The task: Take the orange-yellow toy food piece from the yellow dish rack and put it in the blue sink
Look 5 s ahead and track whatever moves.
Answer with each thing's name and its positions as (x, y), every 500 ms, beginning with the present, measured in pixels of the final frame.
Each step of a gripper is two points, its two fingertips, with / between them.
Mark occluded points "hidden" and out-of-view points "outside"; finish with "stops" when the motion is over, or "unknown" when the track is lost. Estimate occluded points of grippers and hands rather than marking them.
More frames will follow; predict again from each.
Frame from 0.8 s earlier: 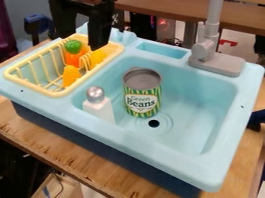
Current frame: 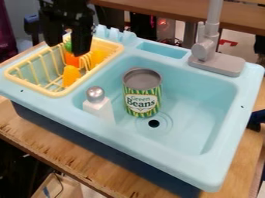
orange-yellow toy corn piece: (72, 77) (72, 77) (72, 77) (72, 77) (72, 77) (74, 78) (93, 27) (132, 26) (161, 88) (160, 105) (159, 121)
black robot gripper: (53, 45)/(80, 55) (53, 52)/(79, 61) (54, 58)/(78, 68) (56, 65)/(79, 73) (61, 72)/(82, 79) (65, 74)/(82, 78) outside (126, 31)/(150, 35) (147, 84)/(169, 91) (147, 101)/(168, 109) (146, 118)/(167, 127)

